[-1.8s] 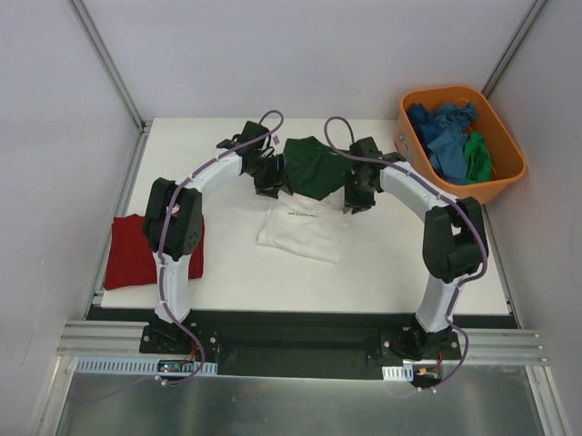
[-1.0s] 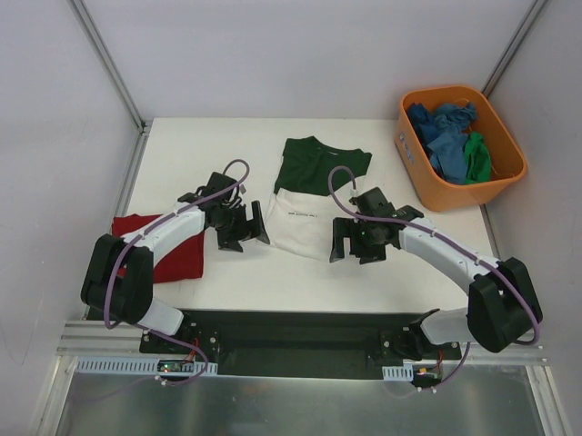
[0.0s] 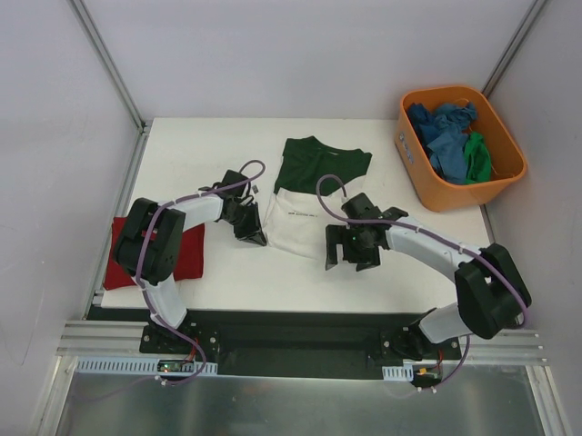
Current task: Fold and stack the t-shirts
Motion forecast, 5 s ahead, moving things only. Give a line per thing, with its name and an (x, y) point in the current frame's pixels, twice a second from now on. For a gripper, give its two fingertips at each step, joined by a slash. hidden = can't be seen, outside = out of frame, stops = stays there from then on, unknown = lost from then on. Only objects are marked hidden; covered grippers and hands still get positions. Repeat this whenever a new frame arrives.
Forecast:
white and dark green t-shirt: (313, 199) (313, 199) (312, 202) (309, 219) (301, 246) (294, 251) (293, 247) (294, 245) stops
robot's left gripper: (266, 242)/(266, 242) (265, 245)/(265, 245) (263, 243)/(263, 243) (255, 253)/(255, 253) (243, 251)/(243, 251) (249, 223)/(250, 223) (264, 200)/(265, 200) (272, 199)/(277, 198) (264, 210)/(289, 204) (258, 256)/(283, 250) (262, 265)/(288, 260)
robot's right gripper: (327, 267)/(356, 269) (329, 266)/(344, 266) (335, 265)/(335, 265) (336, 279)/(336, 279) (339, 291)/(339, 291) (350, 255)/(350, 255) (357, 235)/(357, 235) (356, 230)/(364, 233) (332, 231)/(358, 235) (303, 246)/(328, 250) (308, 250)/(335, 250)

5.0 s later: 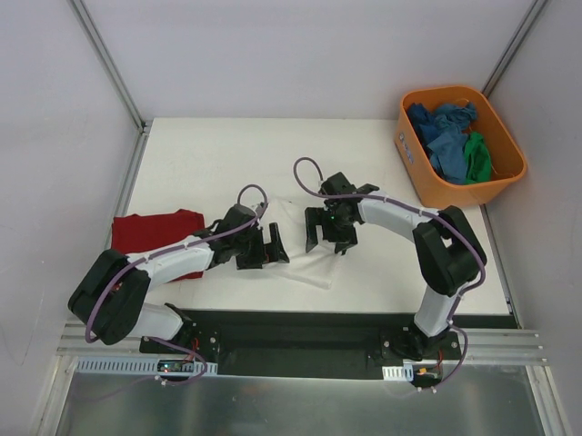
white and dark green t-shirt: (297, 243) (299, 243) (299, 243) (299, 243) (286, 246) (237, 252) (183, 248) (173, 242) (164, 237) (162, 239) (157, 243)
robot's left gripper: (263, 265)/(288, 260) (265, 264)/(292, 260) (235, 232)/(263, 223) (256, 238)/(272, 234) (267, 240)/(268, 240) (202, 240)/(203, 240) (154, 225)/(155, 225) (150, 206)/(152, 206) (139, 218)/(140, 218) (127, 225)/(129, 225) (117, 215)/(153, 206)
robot's right gripper: (308, 250)/(335, 250) (326, 238)/(355, 233) (390, 230)/(425, 235) (397, 238)/(433, 242) (399, 238)/(434, 242) (385, 240)/(419, 241) stops

